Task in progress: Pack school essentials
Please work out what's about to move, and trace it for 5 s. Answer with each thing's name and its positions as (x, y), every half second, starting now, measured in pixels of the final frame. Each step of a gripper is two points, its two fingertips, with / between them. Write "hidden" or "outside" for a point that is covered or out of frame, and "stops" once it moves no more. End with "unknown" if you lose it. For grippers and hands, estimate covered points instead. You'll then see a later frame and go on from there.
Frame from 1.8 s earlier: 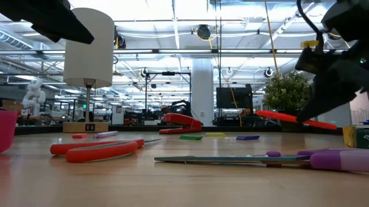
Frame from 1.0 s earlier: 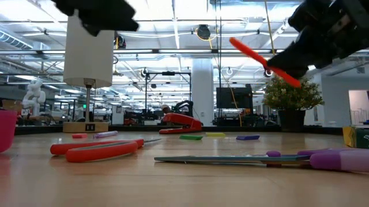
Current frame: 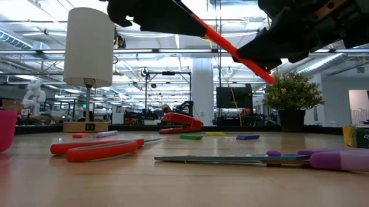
orange-red pen: (234, 49) (233, 46) (234, 45) (222, 64) (105, 39) (5, 32) hidden hidden hidden hidden hidden
robot's left gripper: (206, 28)/(204, 33) (207, 27)/(205, 28) (209, 24)/(208, 25) (197, 38)/(194, 38) outside outside outside outside outside outside (59, 10)/outside
robot's right gripper: (236, 57)/(235, 59) (237, 55)/(235, 56) (237, 55)/(235, 57) (241, 28)/(229, 44) (263, 50)/(250, 63) (260, 58)/(247, 67) (258, 59)/(246, 67) (255, 56)/(243, 63) (249, 50)/(239, 59) (298, 41)/(270, 59) outside/(327, 120)

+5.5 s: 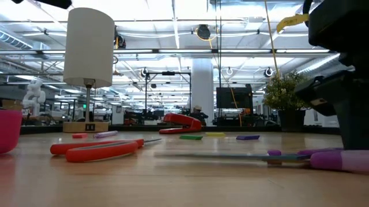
purple-handled scissors: (287, 158) (288, 150) (266, 115) (228, 63) (220, 65) (217, 65) (211, 94) (188, 125) (167, 141) stops
red-handled scissors: (102, 149) (102, 149) (102, 149) (102, 149) (102, 149) (102, 149) (102, 149) (98, 150) (94, 150) stops
robot's left gripper: (70, 4)/outside (96, 14)/(89, 1) outside (178, 19)/(180, 4) (171, 60)/(174, 55) (167, 59)/(167, 58) (161, 65)/(162, 61) (151, 74)/(153, 69) (154, 106)/(158, 104) (162, 142)/(169, 150) (166, 149)/(168, 151)
robot's right gripper: outside/(351, 163) (348, 171)/(336, 169) (304, 75)/(294, 79) (257, 70)/(252, 74) (246, 73)/(242, 75) (244, 72)/(239, 74) (236, 64)/(233, 66) (236, 63)/(235, 63) (235, 92)/(227, 93) (231, 114)/(220, 113) (242, 106)/(230, 106)

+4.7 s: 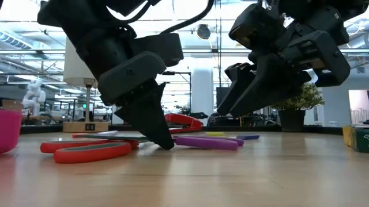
purple-handled scissors: (167, 141) (166, 129) (127, 85) (44, 52) (6, 66) hidden hidden hidden hidden hidden hidden
robot's left gripper: (163, 146)/(168, 152) (166, 143)/(168, 145) (124, 81)/(125, 78) outside outside outside outside outside outside outside outside
robot's right gripper: (231, 115)/(220, 113) (252, 92)/(240, 94) (271, 96)/(259, 98) (257, 77)/(246, 81) (278, 72)/(259, 76) (274, 66)/(255, 70) (279, 75)/(260, 79) (267, 55)/(249, 62) (267, 56)/(249, 62) (268, 56)/(250, 62) (265, 52)/(247, 59)

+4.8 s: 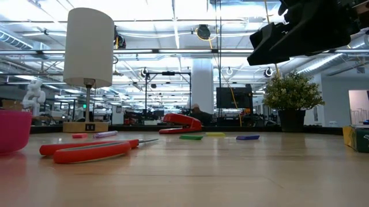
red-handled scissors: (94, 150) (94, 150) (94, 150) (94, 149) (94, 147) (97, 148) (121, 146) (140, 139) (150, 134) (148, 131) (147, 128)
robot's left gripper: outside (27, 30)/(26, 27) (78, 43)/(77, 41) (62, 71)/(62, 71) (68, 72)/(67, 71) (67, 72)/(67, 71) (73, 66)/(73, 65) (118, 85)/(117, 72) (128, 139)/(125, 138) (128, 140)/(125, 140) (123, 148)/(122, 149)
robot's right gripper: (268, 57)/(250, 63) (226, 56)/(213, 63) (152, 103)/(139, 106) (146, 109)/(135, 109) (143, 149)/(128, 147) (155, 164)/(150, 163) (173, 140)/(168, 140) (187, 129)/(182, 130) (192, 129)/(187, 131) (189, 128)/(184, 130) (187, 128)/(183, 130)

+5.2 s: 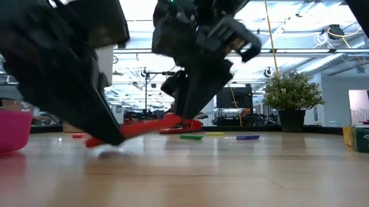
green eraser: (191, 137) (191, 137) (191, 137) (191, 137) (191, 137) (191, 137) (191, 137) (191, 137) (191, 137) (191, 137) (187, 120)
robot's left gripper: (117, 145)/(116, 145) outside outside outside outside outside (50, 50)/(35, 52) (94, 32)/(93, 32) (112, 20)/(111, 18) (113, 35)/(113, 34) (121, 38)/(121, 37)
robot's right gripper: (194, 117)/(186, 122) (243, 28)/(216, 46) (261, 48)/(247, 63) (248, 52)/(240, 64) (238, 41)/(233, 54) (233, 48)/(232, 60) (219, 74)/(221, 83) (205, 95)/(211, 97) (188, 129)/(198, 127) (193, 141)/(199, 140) (191, 138)/(194, 137)

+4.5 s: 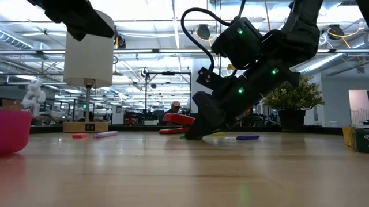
green eraser: (191, 137) (187, 120) (184, 103) (184, 67) (179, 46) (178, 43) hidden hidden hidden hidden hidden
robot's left gripper: (113, 35)/(113, 34) (121, 38)/(121, 37) (142, 55)/(139, 53) (162, 53)/(153, 69) (172, 42)/(169, 51) (173, 42)/(172, 42) (130, 18)/(129, 18) outside outside outside outside
robot's right gripper: (193, 141)/(199, 140) (191, 138)/(194, 137) (183, 101)/(184, 104) (183, 60)/(182, 68) (178, 40)/(177, 49) (178, 38)/(176, 52) (190, 51)/(183, 79) (218, 91)/(208, 108) (219, 91)/(207, 107) (225, 91)/(214, 110) (233, 90)/(219, 109)

